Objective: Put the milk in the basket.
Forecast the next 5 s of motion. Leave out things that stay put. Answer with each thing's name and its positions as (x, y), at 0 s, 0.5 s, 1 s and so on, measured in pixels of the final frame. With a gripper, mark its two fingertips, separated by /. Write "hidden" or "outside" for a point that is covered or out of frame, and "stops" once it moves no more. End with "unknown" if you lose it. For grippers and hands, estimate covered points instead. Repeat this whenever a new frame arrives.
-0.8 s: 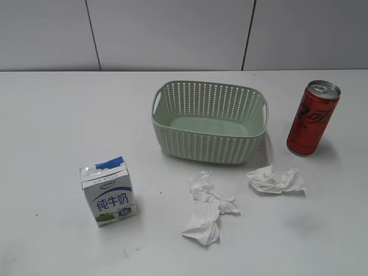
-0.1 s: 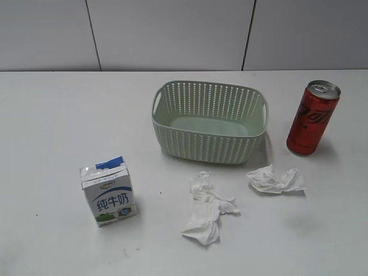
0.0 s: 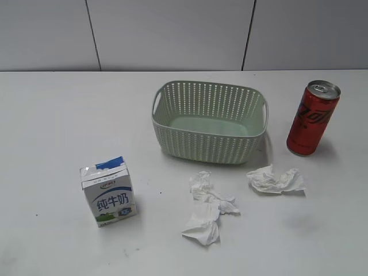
white and blue milk carton: (108, 191) (108, 191) (108, 191) (108, 191) (108, 190) (120, 90) (170, 58) (192, 77) (202, 101) (208, 116) (208, 116)
robot's left gripper: outside outside (101, 130)/(106, 168) (115, 156)/(121, 185) (118, 177)/(121, 190) (128, 73)/(130, 87) (181, 34)/(184, 49) (212, 88)/(214, 101) (204, 97)/(212, 117) (173, 13)/(191, 36) outside/(41, 4)

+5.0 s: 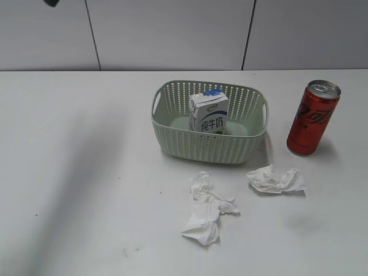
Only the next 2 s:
robot's left gripper: outside/(51, 1) outside outside stops

